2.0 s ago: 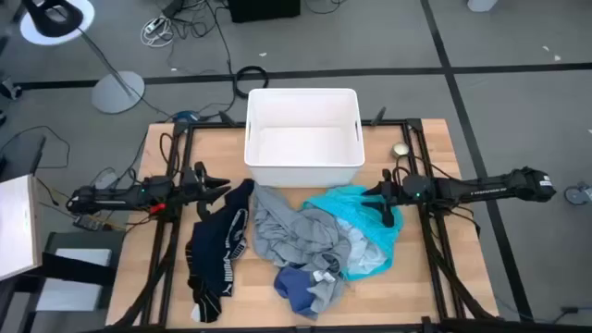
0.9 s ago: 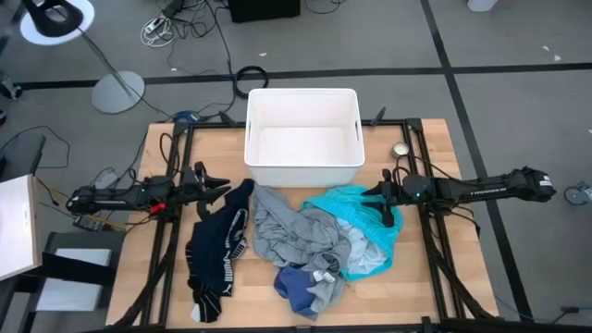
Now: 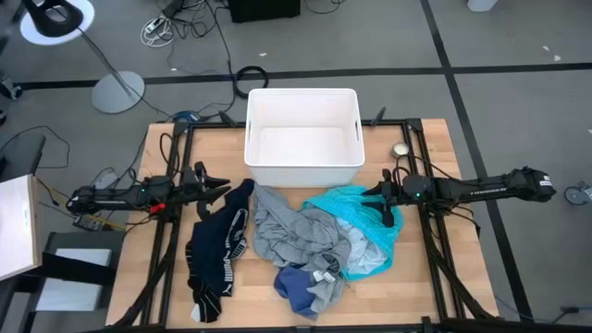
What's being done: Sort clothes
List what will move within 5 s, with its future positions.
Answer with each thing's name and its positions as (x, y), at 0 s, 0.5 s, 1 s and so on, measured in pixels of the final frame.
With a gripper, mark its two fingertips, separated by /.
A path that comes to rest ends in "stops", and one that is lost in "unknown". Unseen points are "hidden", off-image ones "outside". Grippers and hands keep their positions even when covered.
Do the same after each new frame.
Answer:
robot's right gripper: (361, 203)/(361, 194) (361, 203)/(361, 194) (361, 203)/(361, 194) (361, 203)/(361, 194) (361, 203)/(361, 194) (361, 203)/(361, 194) (361, 203)/(361, 194) (361, 203)/(361, 194) (358, 198)/(358, 189) (358, 190)/(358, 182) (365, 188)/(365, 179)

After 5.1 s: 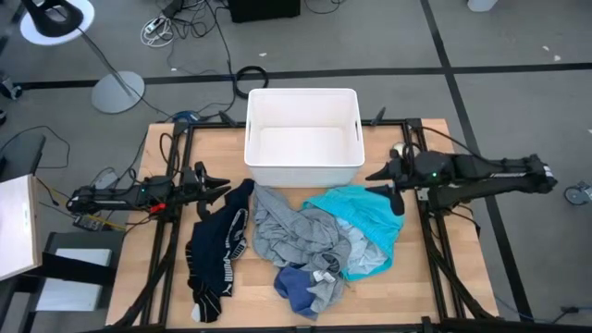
turquoise shorts: (357, 229) (357, 229) (357, 229) (357, 229) (358, 229) (358, 225) (351, 209) (342, 186) (335, 152) (329, 119) (321, 94)
gray underwear: (296, 236) (296, 236) (296, 236) (296, 236) (296, 236) (297, 236) (298, 235) (294, 237) (293, 241) (291, 244) (290, 247)
robot's right gripper: (365, 190)/(365, 181) (360, 211)/(360, 201) (353, 223)/(354, 214) (350, 228)/(351, 219) (354, 214)/(355, 209) (363, 199)/(363, 198) (357, 171)/(357, 171) (330, 139)/(330, 139) (324, 80)/(324, 80) (326, 13)/(326, 13) outside

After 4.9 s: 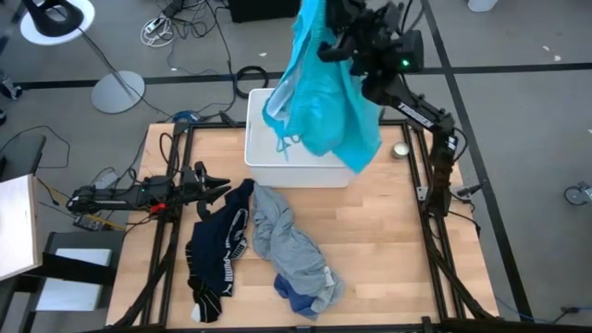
turquoise shorts: (324, 93) (309, 112) (301, 139) (300, 145) stops
robot's right gripper: outside (280, 53)/(280, 53) (313, 111)/(313, 111) (296, 148)/(300, 143) (295, 143)/(301, 135) (305, 131)/(310, 122) (308, 200)/(309, 188) (299, 235)/(300, 224) (301, 247)/(301, 236) (300, 252)/(301, 245) (290, 236)/(290, 236)

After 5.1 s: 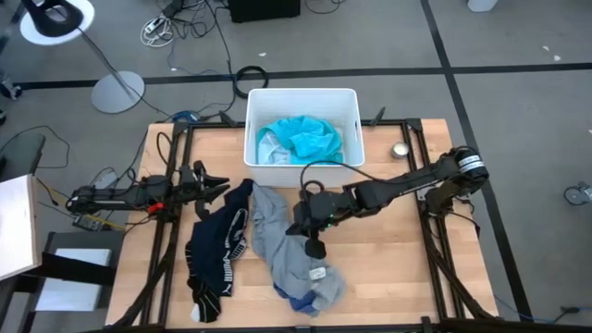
gray underwear: (289, 248) (278, 222) (278, 200) (282, 177) (283, 195) (283, 209) stops
robot's left gripper: (229, 180)/(230, 185) (229, 179)/(230, 185) (229, 180)/(230, 185) (229, 180)/(230, 185) (229, 180)/(230, 185) (229, 180)/(230, 185) (229, 180)/(230, 185) (230, 181)/(230, 187) (232, 184)/(234, 189) (232, 213)/(237, 217) (229, 227)/(234, 230)
robot's right gripper: (287, 232)/(287, 232) (276, 189)/(276, 189) (275, 157)/(275, 157) (276, 103)/(276, 103) (279, 97)/(279, 97) (295, 164)/(295, 164) (302, 200)/(302, 200) (323, 206)/(323, 206) (341, 208)/(341, 208) (342, 207)/(342, 207) (344, 218)/(344, 218)

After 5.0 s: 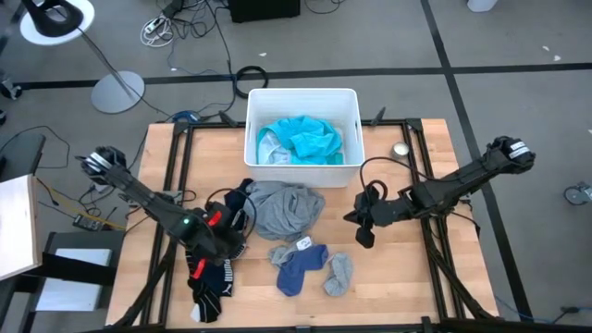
navy Puma boxer briefs: (219, 239) (219, 239) (219, 239) (221, 235) (229, 201) (241, 128) (280, 108) (292, 134) (290, 147) stops
robot's left gripper: (229, 227)/(234, 230) (229, 224)/(235, 227) (227, 228)/(233, 231) (214, 217)/(214, 217) (229, 161)/(230, 161) (228, 63)/(228, 63) (256, 33)/(256, 33) (294, 100)/(294, 101) (283, 135)/(287, 142) (274, 138)/(278, 148) (255, 203)/(258, 212)
robot's right gripper: (344, 218)/(344, 218) (344, 217)/(344, 217) (344, 217)/(344, 217) (343, 217)/(343, 217) (343, 217)/(343, 217) (342, 217)/(342, 217) (342, 217)/(342, 217) (342, 216)/(342, 216) (342, 216)/(342, 215) (338, 214)/(338, 214) (337, 230)/(337, 229)

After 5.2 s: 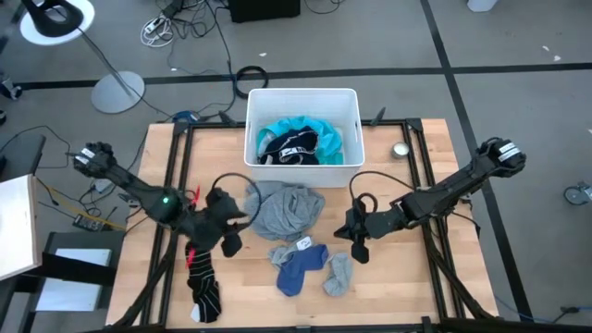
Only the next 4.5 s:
black striped sock: (201, 268) (202, 268) (203, 268) (204, 267) (230, 203) (268, 142) (288, 120) (289, 129) (289, 137) (290, 141)
robot's left gripper: (248, 214)/(251, 223) (206, 236)/(214, 239) (198, 242)/(206, 245) (211, 238)/(211, 238) (234, 187)/(234, 187) (271, 124)/(271, 124) (293, 101)/(294, 103) (273, 110)/(278, 116) (250, 149)/(254, 158) (228, 231)/(232, 238)
robot's right gripper: (334, 236)/(335, 235) (333, 238)/(333, 236) (333, 238)/(333, 237) (333, 238)/(333, 237) (332, 235)/(332, 234) (329, 227)/(329, 227) (329, 227)/(329, 227) (329, 227)/(329, 227) (328, 228)/(328, 227) (322, 233)/(322, 226)

